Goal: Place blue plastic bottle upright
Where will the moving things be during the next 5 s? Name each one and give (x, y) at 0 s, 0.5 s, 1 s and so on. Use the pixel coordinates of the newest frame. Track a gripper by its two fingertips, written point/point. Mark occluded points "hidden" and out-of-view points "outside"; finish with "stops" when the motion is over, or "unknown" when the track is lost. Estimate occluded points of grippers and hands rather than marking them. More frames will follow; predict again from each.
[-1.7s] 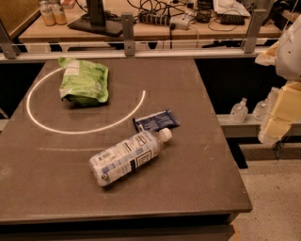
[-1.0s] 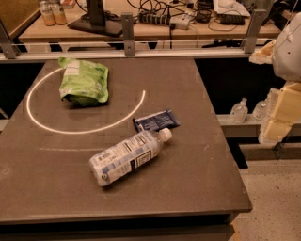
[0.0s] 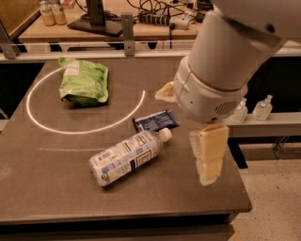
clear plastic bottle with blue and white label: (128, 157) (128, 157) (129, 157) (129, 158) (129, 158) (121, 148) (113, 138) (114, 137) (118, 122) (125, 100) (135, 78)
robot gripper with yellow fingers: (206, 183)/(156, 96) (181, 182)/(132, 104) (167, 178)/(125, 115) (158, 172)/(128, 128) (149, 166)/(131, 141) (143, 156)/(124, 130) (137, 146)/(118, 120) (137, 146)/(118, 119) (139, 128)/(119, 104) (145, 102)/(122, 83) (153, 79)/(128, 64)

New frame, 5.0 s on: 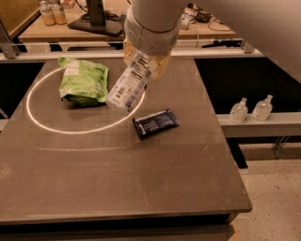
clear plastic bottle with blue and white label: (135, 78) (134, 78) (139, 68) (147, 52) (149, 44) (149, 41) (149, 38) (147, 36) (146, 41) (146, 50) (146, 56)
robot gripper with yellow fingers: (153, 79)/(128, 64) (152, 79)/(127, 64) (146, 65)/(138, 58) (139, 43)/(156, 49) (136, 35)/(160, 43) (135, 33)/(158, 39) (137, 28)/(154, 32) (137, 26)/(148, 27) (136, 34)/(144, 31) (137, 47)/(145, 41) (137, 56)/(145, 47)

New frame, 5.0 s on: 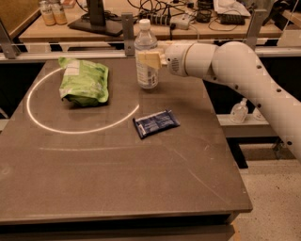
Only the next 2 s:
robot gripper with yellow fingers: (137, 56)/(145, 47) (136, 61)/(145, 50) (136, 66)/(145, 53) (137, 73)/(163, 48) (151, 75)/(198, 47)

